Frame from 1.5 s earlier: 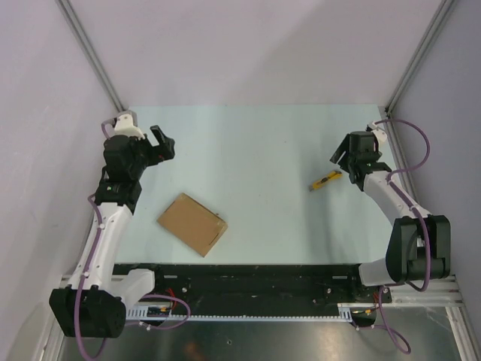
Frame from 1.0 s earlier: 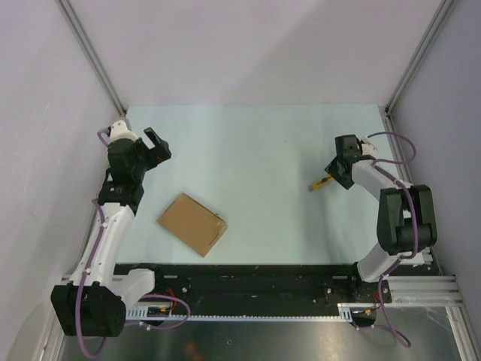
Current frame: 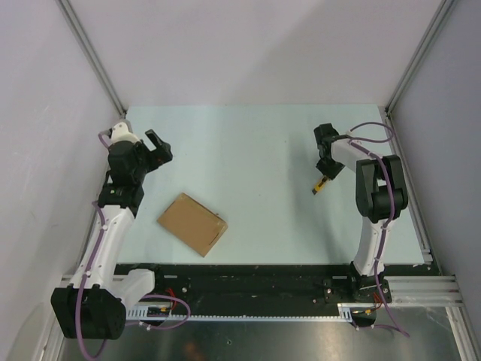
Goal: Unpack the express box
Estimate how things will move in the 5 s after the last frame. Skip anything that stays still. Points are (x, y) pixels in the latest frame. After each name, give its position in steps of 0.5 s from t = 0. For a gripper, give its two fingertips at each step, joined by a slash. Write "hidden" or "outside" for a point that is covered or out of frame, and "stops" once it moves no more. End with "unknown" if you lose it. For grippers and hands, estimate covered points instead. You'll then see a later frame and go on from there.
yellow utility knife: (323, 181) (308, 173) (293, 165) (291, 165) (291, 164) (288, 154) (289, 160) (284, 163) (280, 165) (280, 159) (280, 154)
robot's left gripper: (143, 156)/(166, 144) (172, 159)/(193, 152) (246, 175)/(264, 176) (275, 174)/(288, 178) (289, 178)/(289, 178) (277, 174)/(277, 174) (273, 183)/(273, 183) (270, 183)/(270, 183) (268, 182)/(267, 183) (198, 167)/(209, 158) (156, 217)/(172, 197)
robot's right gripper: (327, 174)/(332, 178) (319, 173)/(322, 175) (297, 151)/(300, 154) (294, 155)/(298, 158) (293, 149)/(307, 160) (291, 149)/(310, 149) (280, 170)/(286, 155) (276, 173)/(277, 164) (273, 166)/(274, 166) (280, 151)/(280, 151) (278, 152)/(279, 152)

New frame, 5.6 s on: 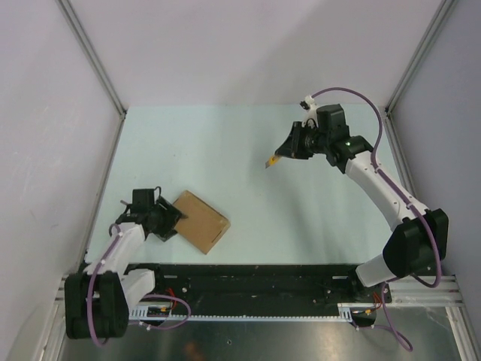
brown cardboard box: (198, 222) (237, 203) (241, 198) stops
yellow utility knife: (281, 153) (289, 157) (283, 159) (271, 159) (264, 161) (258, 161) stops
robot's left gripper: (176, 231)/(186, 217) (218, 198)/(227, 190) (203, 168)/(222, 159) (212, 138)/(232, 134) (226, 162)/(244, 161) (231, 175)/(244, 173) (230, 176)/(242, 174) (231, 176)/(236, 175) stops
robot's right gripper: (278, 153)/(279, 153) (289, 153)/(290, 154) (280, 161)/(281, 161) (264, 159)/(266, 159) (260, 162)/(262, 161) (255, 161)/(256, 160) stops

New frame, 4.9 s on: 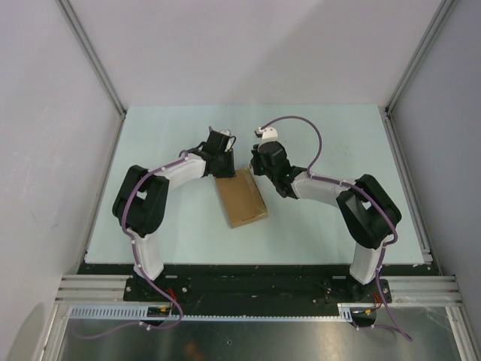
yellow utility knife: (256, 161) (256, 162) (255, 159) (255, 159) (255, 160) (255, 162) (255, 164) (256, 170) (258, 174) (262, 178) (262, 178)
robot's right gripper: (254, 161)/(255, 160) (253, 160)/(254, 160) (253, 156)/(254, 156) (252, 157)/(254, 156) (252, 158)/(254, 158) (252, 161)/(254, 160) (252, 161)/(254, 161) (253, 168)/(254, 167) (256, 171)/(257, 170) (260, 176)/(262, 175) (260, 177)/(262, 177)

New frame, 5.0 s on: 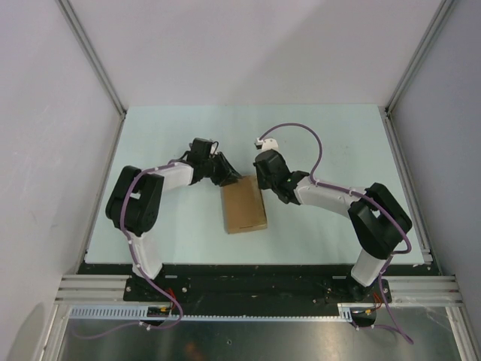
yellow utility knife: (262, 178) (260, 178) (260, 177) (261, 176) hidden hidden hidden hidden (257, 170) (255, 172) (254, 173)
robot's left gripper: (237, 181)/(241, 178) (229, 189)/(239, 184) (217, 200)/(228, 195) (224, 195)/(228, 193) (227, 195)/(230, 192) (230, 194)/(232, 192) (231, 194)/(232, 191) (225, 193)/(230, 188) (228, 158)/(239, 156) (234, 172)/(242, 172) (235, 174)/(239, 174)
robot's right gripper: (260, 177)/(262, 177) (257, 176)/(259, 175) (257, 175)/(259, 175) (258, 175)/(260, 174) (261, 175)/(262, 175) (264, 177)/(265, 176) (265, 180)/(266, 180) (262, 175)/(264, 174) (253, 171)/(254, 170) stops

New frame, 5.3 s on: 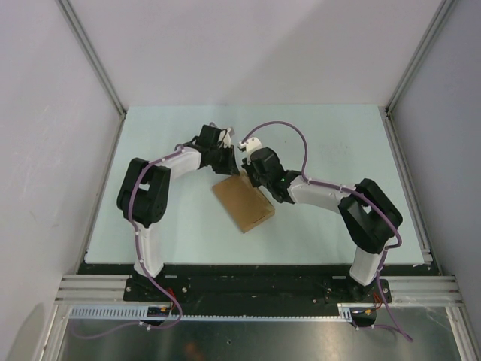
brown cardboard box: (243, 202) (243, 202) (243, 202) (243, 202) (243, 202) (243, 202) (243, 202) (243, 202) (236, 203) (228, 203) (226, 203)
yellow utility knife: (253, 174) (260, 183) (266, 190) (272, 195) (277, 200) (283, 194) (283, 188) (274, 188) (266, 191) (259, 195) (259, 165)
robot's left gripper: (235, 174)/(238, 174) (235, 174)/(238, 174) (235, 173)/(237, 173) (235, 173)/(237, 173) (235, 173)/(237, 173) (235, 174)/(238, 173) (228, 167)/(243, 165) (205, 178)/(222, 172) (225, 183)/(237, 175) (221, 161)/(235, 155) (194, 182)/(195, 182)
robot's right gripper: (250, 173)/(251, 173) (256, 181)/(258, 180) (263, 187)/(264, 186) (270, 194)/(271, 193) (275, 200)/(277, 199) (279, 195)/(280, 195) (280, 188)/(282, 188) (270, 188)/(272, 187) (261, 206)/(262, 206) (251, 199)/(252, 199) (255, 165)/(256, 164)

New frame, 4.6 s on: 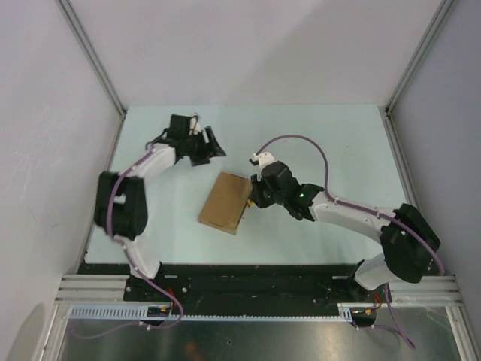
brown cardboard box: (226, 203) (226, 203) (226, 203) (227, 202) (228, 202) (228, 202) (230, 195) (232, 192) (232, 192) (234, 191) (245, 180)
yellow utility knife: (257, 196) (259, 162) (259, 165) (260, 174) (262, 186) (262, 191) (259, 198) (261, 200) (264, 192) (263, 181) (245, 180)
robot's left gripper: (210, 161)/(225, 154) (196, 196)/(196, 196) (205, 231)/(205, 231) (211, 205)/(211, 205) (211, 187)/(213, 186) (189, 204)/(203, 197) (208, 183)/(218, 179) (219, 162)/(231, 159) (188, 169)/(208, 162) (205, 199)/(219, 191) (221, 176)/(230, 171)
robot's right gripper: (252, 196)/(253, 196) (254, 163)/(255, 162) (254, 166)/(256, 165) (258, 176)/(259, 175) (261, 191)/(262, 190) (260, 193)/(261, 192) (261, 198)/(263, 197) (257, 203)/(258, 202) (263, 194)/(265, 193) (260, 180)/(261, 179) (243, 180)/(244, 179)

